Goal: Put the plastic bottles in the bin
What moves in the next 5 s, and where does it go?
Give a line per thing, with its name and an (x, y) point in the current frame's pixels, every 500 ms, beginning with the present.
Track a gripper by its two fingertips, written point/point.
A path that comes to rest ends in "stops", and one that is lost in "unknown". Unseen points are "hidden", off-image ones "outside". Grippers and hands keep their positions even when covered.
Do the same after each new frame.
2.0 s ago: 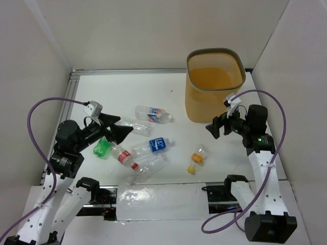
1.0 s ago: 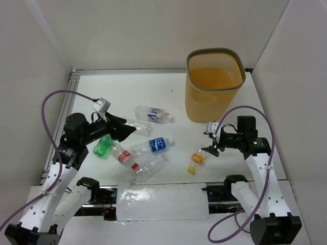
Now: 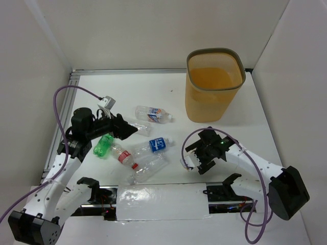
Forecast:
small bottle with yellow cap: (198, 159) (194, 145) (189, 128) (194, 95) (198, 69) hidden hidden hidden hidden hidden hidden
clear unlabelled bottle: (149, 169) (149, 169) (149, 169) (149, 169) (149, 169) (149, 169) (149, 169) (149, 169) (148, 169) (150, 170) (167, 146)
bottle with blue label: (152, 146) (152, 146) (152, 146) (152, 146) (152, 146) (152, 146) (152, 146) (152, 146) (150, 140) (149, 139) hidden
robot's left gripper: (128, 123)/(137, 128) (129, 124)/(138, 128) (134, 127)/(139, 130) (136, 129)/(141, 132) (139, 131)/(144, 135) (142, 133)/(147, 138) (152, 149)/(159, 158) (145, 154)/(155, 166) (147, 157)/(155, 166) (151, 160)/(158, 168) (165, 135)/(173, 142)
robot's right gripper: (202, 164)/(193, 150) (201, 162)/(195, 153) (184, 137)/(182, 123) (187, 97)/(193, 82) (194, 73)/(205, 62) (197, 71)/(212, 58) (184, 109)/(190, 94) (189, 131)/(198, 115) (192, 133)/(201, 117) (194, 132)/(203, 116) (200, 125)/(201, 125)

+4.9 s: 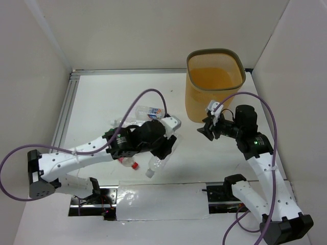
clear unlabelled bottle: (163, 155) (181, 114) (197, 68) (208, 54) (208, 64) (210, 86) (210, 93) stops
robot's left gripper: (163, 143)/(171, 151) (175, 105)/(185, 112) (188, 61)/(199, 65) (199, 49)/(209, 52) (199, 58)/(214, 61) (193, 56)/(214, 63) (135, 106)/(153, 113) (122, 134)/(139, 136) (109, 146)/(126, 140) (108, 156)/(124, 149) (107, 163)/(122, 154)
robot's right gripper: (198, 129)/(202, 120) (200, 131)/(200, 131) (196, 138)/(196, 138) (195, 142)/(195, 142) (195, 144)/(195, 141) (194, 150)/(196, 135) (193, 152)/(193, 133) (182, 145)/(180, 127) (169, 135)/(163, 117) (168, 148)/(161, 132) (162, 149)/(157, 134)

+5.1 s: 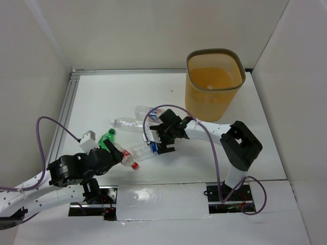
bottle with blue label: (151, 148) (150, 150) (153, 105) (195, 55) (204, 83) (206, 89) (207, 86) stops
bottle with red label and cap: (124, 156) (124, 156) (124, 156) (124, 156) (125, 156) (126, 155) (154, 139) (177, 88) (196, 62) (205, 66) (209, 80)
robot's left gripper: (108, 162)/(123, 154) (111, 166)/(125, 156) (112, 167)/(126, 157) (115, 163)/(130, 154) (116, 164)/(131, 156) (119, 164)/(130, 158) (149, 148)/(161, 147) (174, 93)/(187, 93) (196, 65)/(206, 64) (200, 65)/(214, 63) (194, 63)/(209, 64)
robot's right gripper: (163, 151)/(158, 136) (162, 152)/(157, 141) (164, 114)/(163, 100) (197, 69)/(205, 58) (204, 75)/(217, 63) (205, 93)/(212, 74) (204, 106)/(205, 100) (214, 110)/(214, 110) (213, 122)/(213, 122) (209, 132)/(215, 121) (205, 135)/(212, 120)

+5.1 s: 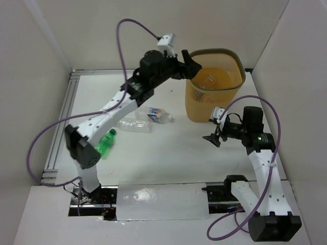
bottle with blue and orange label: (153, 114) (153, 114) (153, 114) (151, 106) (148, 90) (145, 75) (184, 49) (210, 62) (206, 88) stops
green bottle: (104, 144) (104, 144) (104, 144) (104, 144) (104, 144) (104, 144) (104, 144) (104, 144) (105, 144) (106, 141) (134, 109)
robot's left gripper: (184, 64)/(200, 65) (112, 116)/(128, 113) (99, 141)/(116, 135) (99, 139)/(117, 135) (102, 132)/(120, 132) (97, 133)/(114, 133) (96, 137)/(113, 137) (97, 138)/(114, 138) (98, 140)/(114, 139) (101, 140)/(114, 140) (125, 103)/(138, 104)
robot's right gripper: (202, 136)/(208, 120) (177, 141)/(178, 124) (160, 123)/(164, 108) (157, 125)/(160, 110) (160, 126)/(162, 116) (151, 97)/(154, 85) (183, 59)/(193, 47) (209, 75)/(223, 65) (221, 74)/(235, 65) (222, 76)/(235, 63) (223, 77)/(223, 77)

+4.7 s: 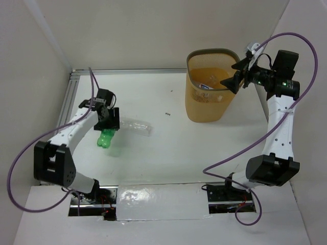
green bottle: (107, 134) (150, 94) (184, 66) (199, 62) (205, 89) hidden hidden hidden hidden hidden hidden
clear unlabelled bottle: (132, 126) (132, 126) (132, 126) (132, 126) (132, 126) (132, 126) (132, 126) (131, 126) (129, 126) (127, 127) (127, 115)
robot's left gripper: (103, 130)/(117, 129) (144, 89)/(155, 91) (188, 57)/(194, 59) (200, 56)/(206, 53) (200, 52)/(210, 49) (169, 68)/(183, 68) (108, 124)/(123, 122) (99, 144)/(114, 139) (101, 145)/(116, 140) (102, 145)/(117, 141) (104, 146)/(118, 141)
robot's right gripper: (221, 81)/(232, 67) (220, 82)/(220, 82) (221, 92)/(221, 92) (218, 103)/(221, 99) (211, 110)/(219, 97) (187, 120)/(190, 106) (157, 137)/(159, 121) (142, 138)/(145, 124) (142, 139)/(147, 126) (134, 134)/(140, 121) (136, 137)/(139, 128)

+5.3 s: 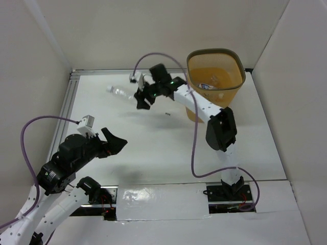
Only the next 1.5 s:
clear unlabelled bottle: (127, 95) (183, 37) (211, 72) (213, 80)
robot's left gripper: (113, 143)/(127, 140) (127, 136)/(140, 137) (132, 134)/(145, 136) (131, 133)/(144, 136)
robot's right gripper: (138, 108)/(141, 98) (182, 55)/(192, 44) (213, 74)/(228, 66) (227, 63)/(246, 56)

